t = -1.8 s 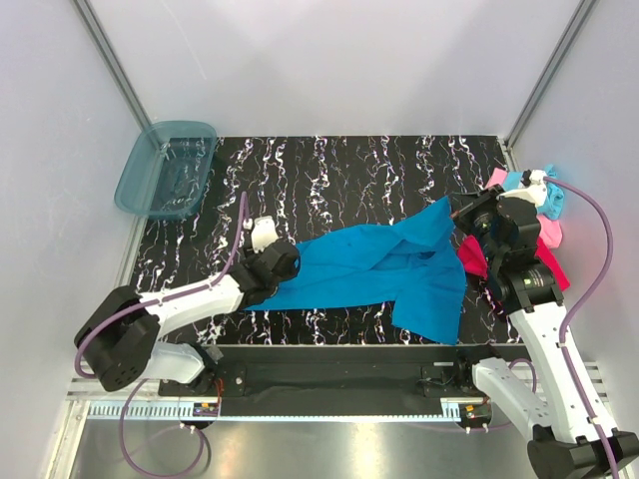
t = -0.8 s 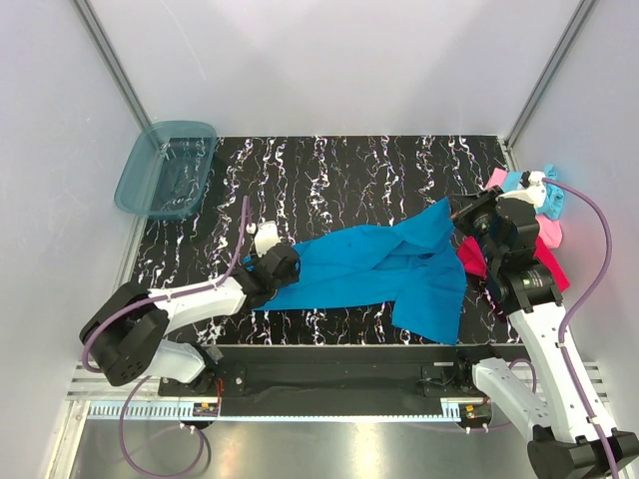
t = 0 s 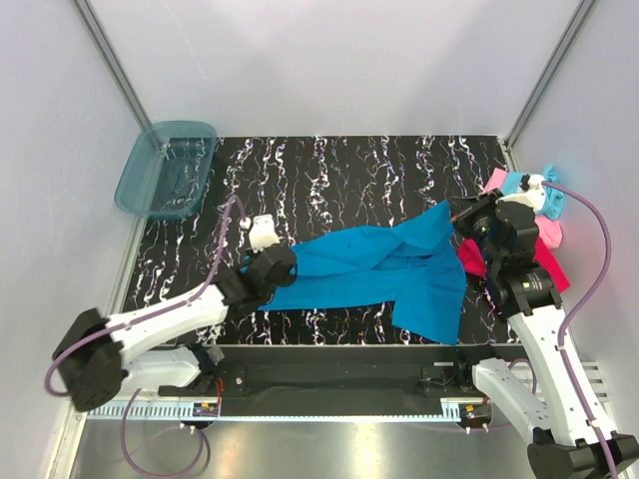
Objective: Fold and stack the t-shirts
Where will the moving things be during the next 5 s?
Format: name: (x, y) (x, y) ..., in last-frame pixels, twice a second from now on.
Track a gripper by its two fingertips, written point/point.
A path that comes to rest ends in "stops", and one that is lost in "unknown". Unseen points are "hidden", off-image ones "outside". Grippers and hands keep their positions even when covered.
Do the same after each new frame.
blue t-shirt: (374, 272) (363, 270) (360, 268) (382, 276) (378, 285) (342, 269) (344, 251) (341, 244) (338, 229) stops
robot's left gripper: (282, 259)/(282, 259) (248, 227)/(248, 227) (193, 186)/(193, 186) (183, 191)/(183, 191) (182, 167)/(182, 167) (233, 178)/(233, 178) (232, 169)/(232, 169) (246, 146)/(246, 146) (245, 136)/(245, 136) (229, 142)/(253, 135) (228, 159)/(253, 148)
robot's right gripper: (451, 199)/(451, 199) (465, 193)/(465, 193) (508, 151)/(508, 151) (593, 174)/(593, 174) (577, 128)/(577, 128) (449, 152)/(449, 152) (452, 154)/(452, 154) (443, 149)/(443, 149) (429, 129)/(429, 129) (411, 120)/(424, 136) (407, 112)/(426, 129)

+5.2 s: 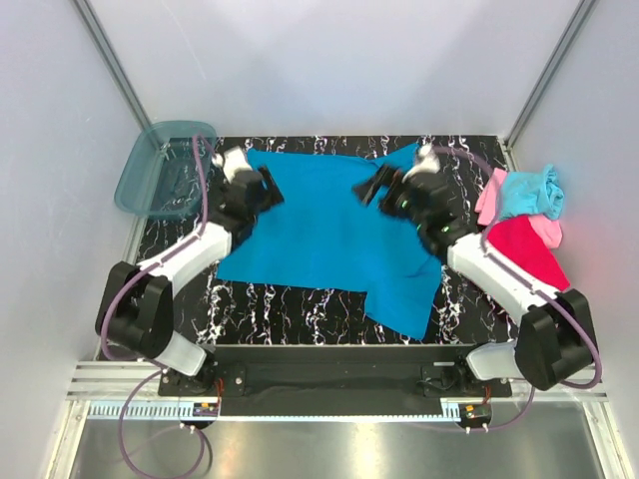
robot's left gripper: (253, 201)/(276, 191) (249, 254)/(272, 244) (255, 272)/(276, 264) (267, 280)/(286, 276) stops
robot's right gripper: (356, 189)/(380, 199) (397, 237)/(427, 252) (422, 228)/(446, 249) (395, 157)/(415, 176) (363, 158)/(381, 172) (380, 157)/(398, 171) (379, 161)/(397, 175) (379, 158)/(396, 171) (384, 154)/(400, 167) stops

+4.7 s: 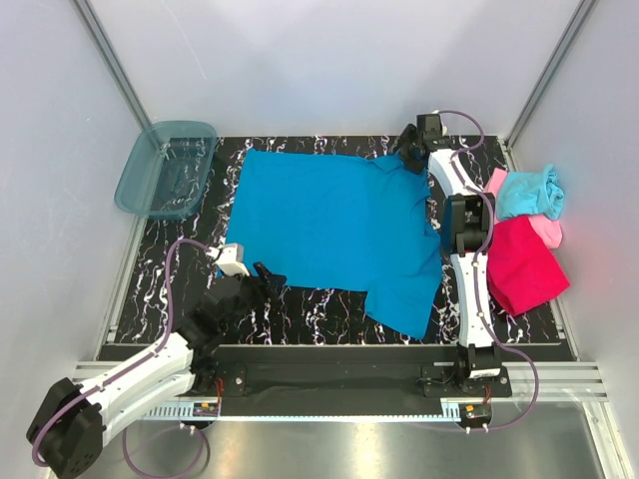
robot's right gripper: (388, 152)/(404, 165) (385, 153)/(398, 165) (390, 163)/(390, 163) (390, 163)/(390, 163) (392, 147)/(392, 147) (393, 146)/(393, 147) (390, 153)/(395, 159) (390, 153)/(395, 158) (388, 157)/(393, 162) (388, 152)/(392, 157) (389, 148)/(389, 148)

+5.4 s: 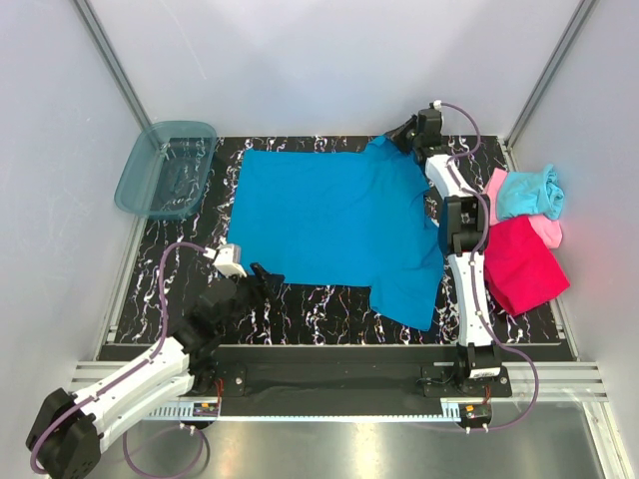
robot's right gripper: (386, 134)/(386, 134) (377, 129)/(390, 148) (396, 81)/(418, 98) (414, 209)/(436, 229) (422, 250)/(447, 270) (411, 279)/(435, 300) (410, 297)/(437, 319) (409, 295)/(430, 313) (420, 299)/(420, 299) (416, 291)/(434, 307) (419, 295)/(436, 311)

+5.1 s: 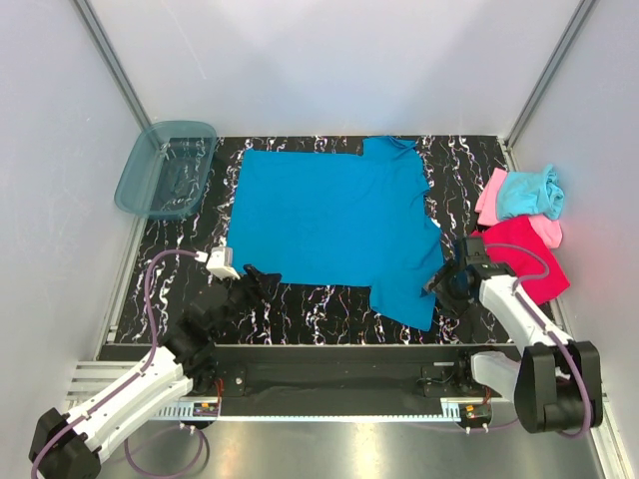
robot's left gripper: (261, 276)/(279, 274) (261, 276)/(279, 274) (260, 274)/(278, 273) (259, 273)/(277, 272) (258, 273)/(276, 272) (257, 273)/(276, 271) (257, 273)/(276, 271) (260, 274)/(279, 272) (250, 282)/(272, 276) (234, 285)/(254, 272) (231, 281)/(251, 267)
robot's right gripper: (422, 295)/(438, 311) (417, 297)/(430, 313) (423, 302)/(437, 320) (425, 303)/(435, 315) (423, 298)/(436, 313) (427, 300)/(427, 300) (435, 290)/(435, 290) (431, 308)/(431, 308) (435, 299)/(435, 299) stops

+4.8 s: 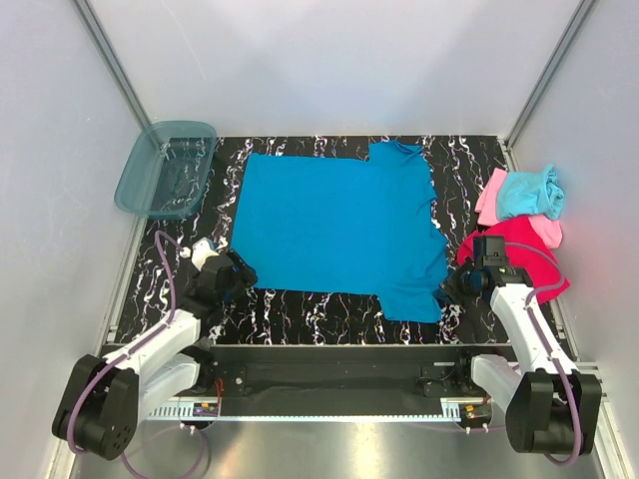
robot's left gripper: (232, 284)/(253, 271) (226, 285)/(245, 270) (220, 292)/(239, 275) (231, 283)/(245, 270) (236, 279)/(236, 279) (229, 289)/(240, 278) (229, 287)/(243, 272) (230, 284)/(241, 272) (235, 283)/(235, 283) (228, 280)/(228, 280) (223, 276)/(223, 276)
robot's right gripper: (435, 293)/(435, 293) (433, 293)/(433, 293) (433, 294)/(433, 294) (434, 295)/(434, 295) (435, 291)/(435, 291) (435, 289)/(435, 289) (436, 289)/(436, 289) (437, 289)/(437, 289) (438, 288)/(438, 288) (440, 282)/(440, 282) (442, 262)/(442, 262)

